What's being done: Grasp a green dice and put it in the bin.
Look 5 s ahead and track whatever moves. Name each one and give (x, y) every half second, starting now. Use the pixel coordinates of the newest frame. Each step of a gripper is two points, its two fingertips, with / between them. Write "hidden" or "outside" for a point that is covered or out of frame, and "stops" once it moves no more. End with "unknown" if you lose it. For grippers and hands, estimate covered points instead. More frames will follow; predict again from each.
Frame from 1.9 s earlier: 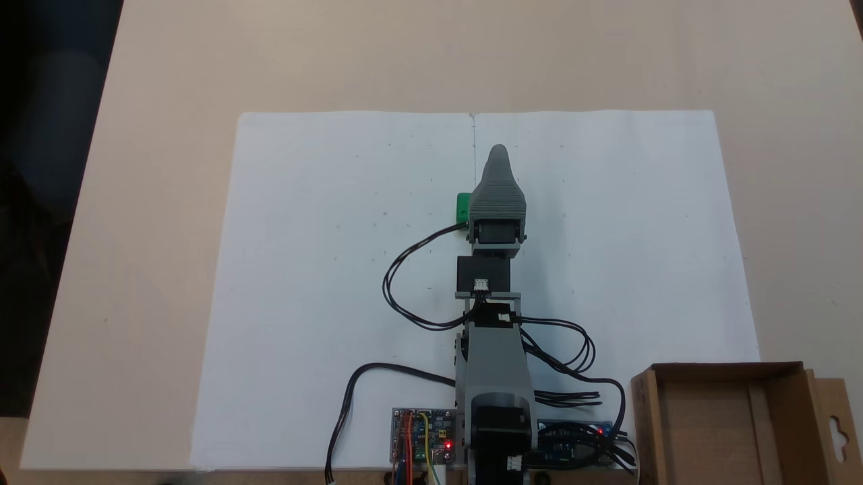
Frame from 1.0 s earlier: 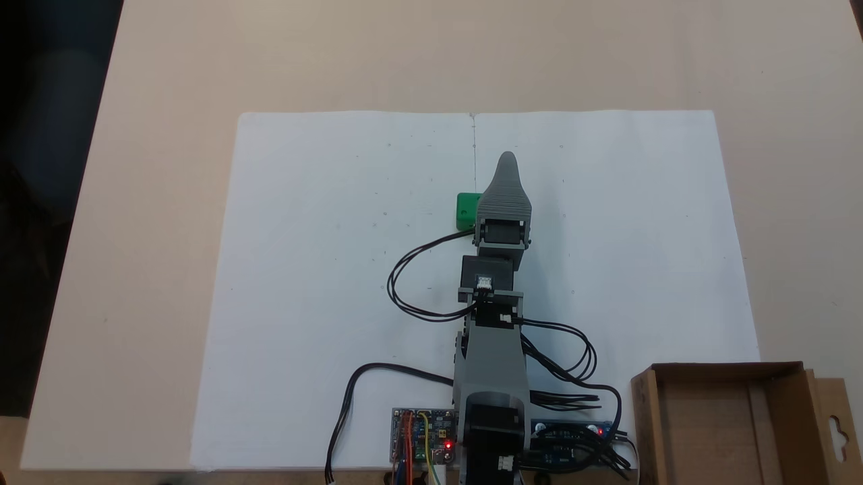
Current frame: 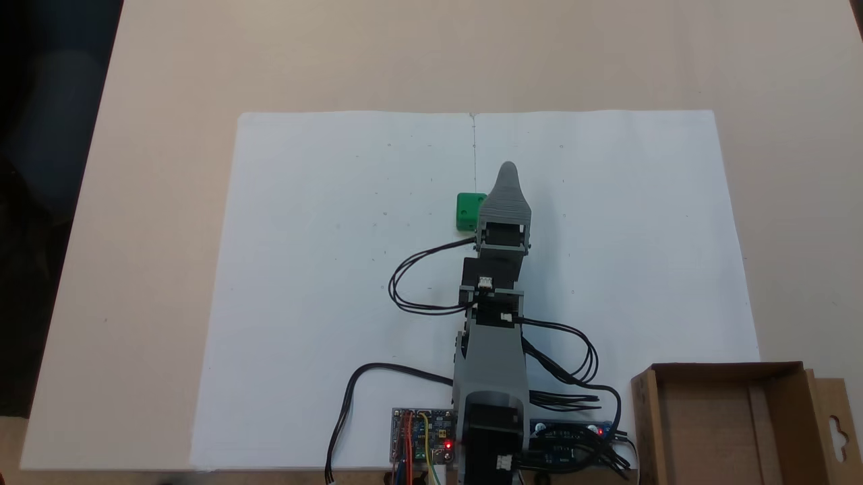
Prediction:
gripper: (507, 158)/(499, 186) (512, 133)/(503, 174) (489, 137)/(481, 185) (469, 126)/(463, 173) (472, 131)/(462, 177) (447, 168)/(444, 215) (443, 183)/(441, 226) (450, 164)/(445, 206) (467, 173)/(458, 212) (471, 172)/(461, 211) (467, 178)/(461, 217)

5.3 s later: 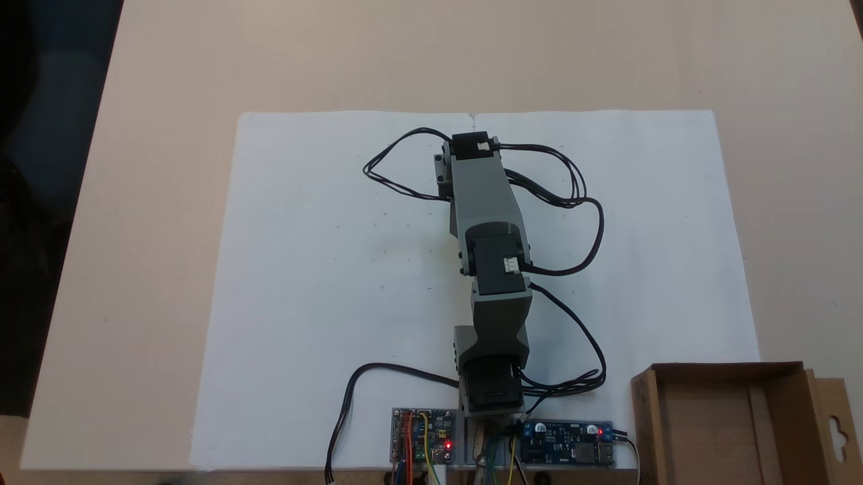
gripper: (465, 178)/(461, 217) (466, 177)/(462, 215) (468, 189)/(465, 217) (470, 197)/(467, 217) (500, 167)/(493, 188) (647, 153)/(626, 171) (814, 305)/(780, 306) (829, 393)/(792, 388) (796, 421)/(762, 418) (810, 436)/(753, 429) (823, 407)/(763, 406)

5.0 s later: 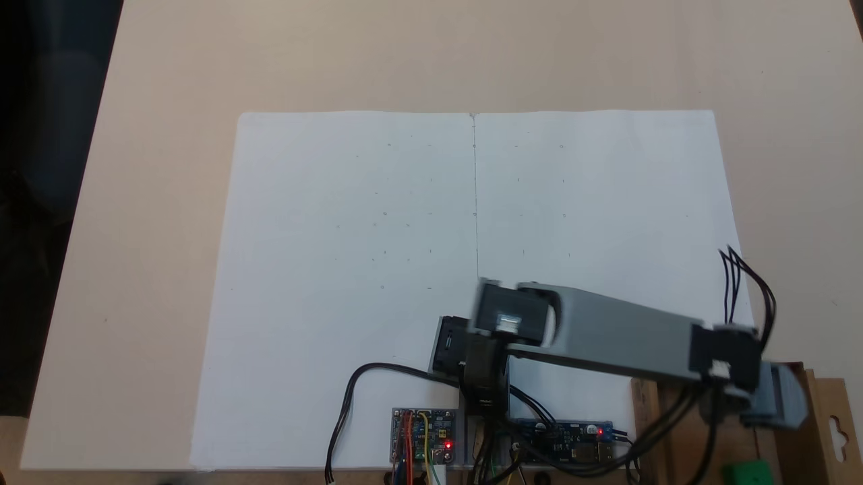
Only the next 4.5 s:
gripper: (823, 407)/(763, 406) (815, 117)/(754, 151) (573, 5)/(548, 59) (486, 138)/(482, 184) (484, 142)/(482, 183) (485, 149)/(483, 182) (490, 154)/(486, 176) stops

